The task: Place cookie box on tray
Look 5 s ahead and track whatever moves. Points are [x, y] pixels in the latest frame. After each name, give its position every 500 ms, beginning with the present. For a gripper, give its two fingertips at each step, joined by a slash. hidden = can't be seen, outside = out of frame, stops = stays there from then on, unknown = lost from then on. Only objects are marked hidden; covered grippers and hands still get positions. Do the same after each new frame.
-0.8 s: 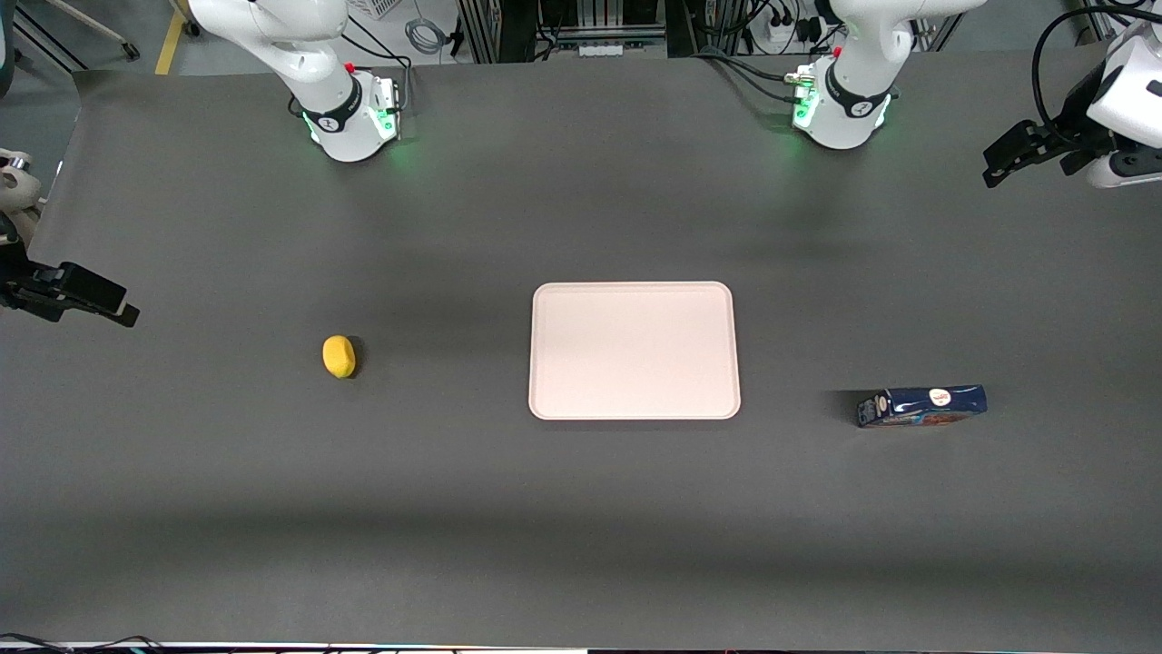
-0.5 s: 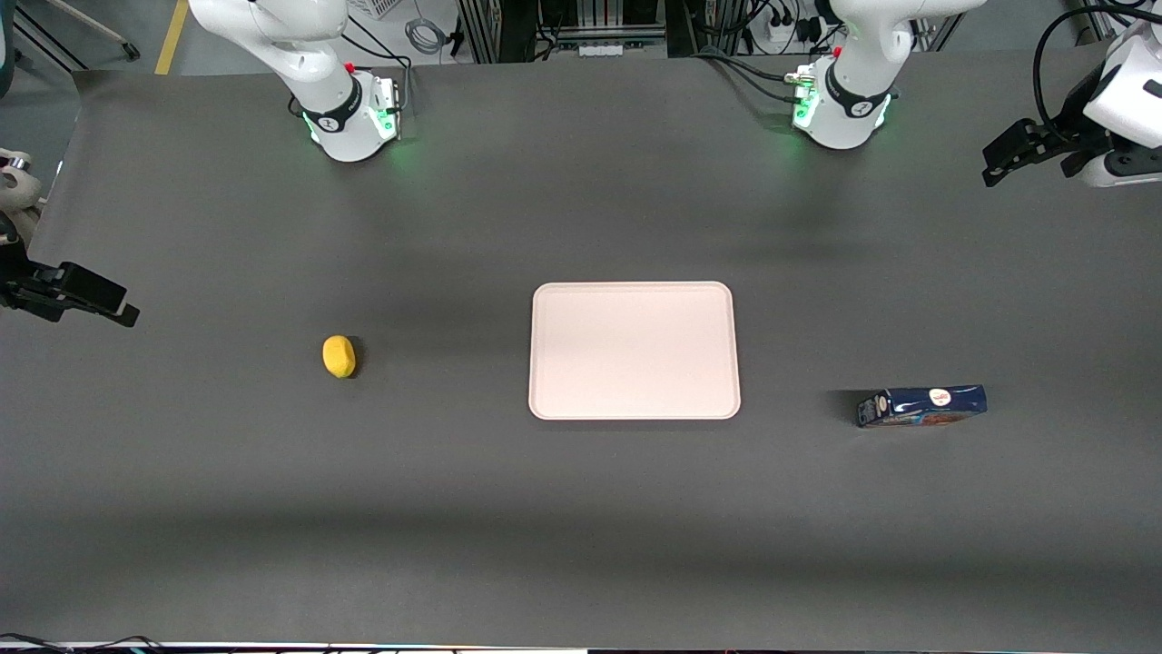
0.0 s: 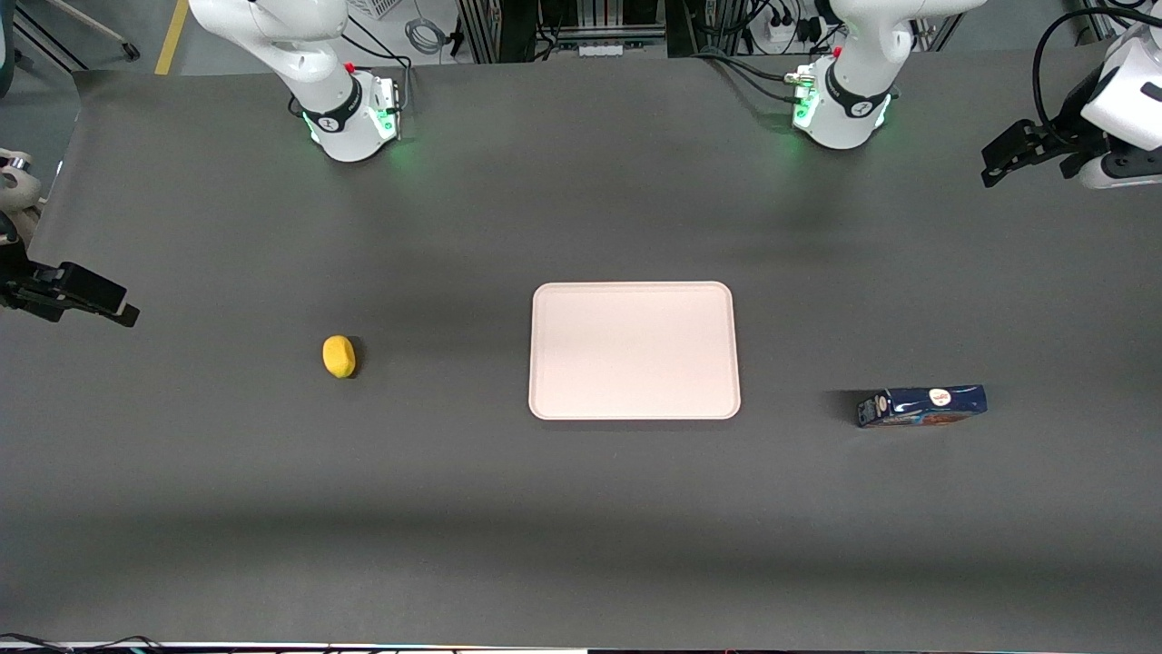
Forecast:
blue cookie box: [922, 405] [922, 405] [922, 405] [922, 405] [922, 405] [922, 405] [922, 405] [924, 410] [952, 408] [1016, 351] [940, 264]
right gripper: [984, 182]/[984, 156] [1033, 154]/[1037, 125] [1079, 223]/[1068, 206] [1075, 340]/[1044, 325] [1004, 405]/[986, 352] [971, 422]/[953, 368] [945, 427]/[931, 384] [939, 420]/[934, 395] [971, 412]/[970, 387] [1038, 356]/[1045, 331] [954, 263]/[974, 243]

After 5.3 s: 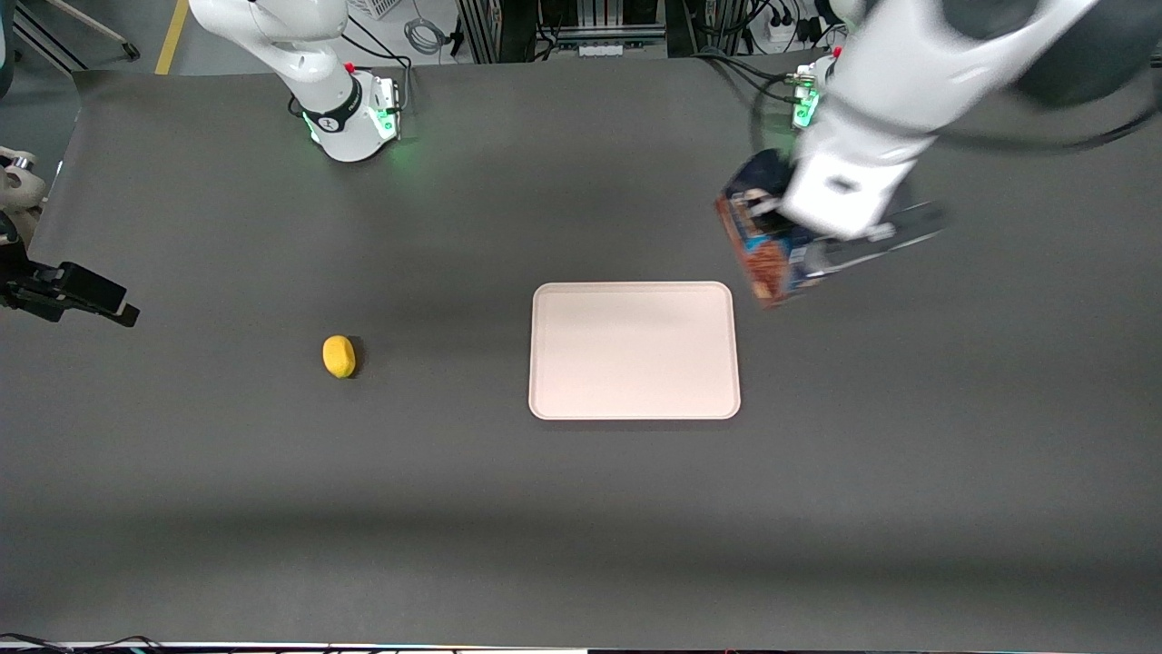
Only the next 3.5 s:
blue cookie box: [770, 229] [709, 290] [713, 326] [720, 342] stops
right gripper: [764, 222]/[792, 211] [695, 288]/[720, 286] [700, 323]/[726, 321] [705, 335]/[737, 332] [715, 336]/[753, 332] [894, 245]/[902, 220] [1021, 162]/[1022, 132] [986, 178]/[986, 149]

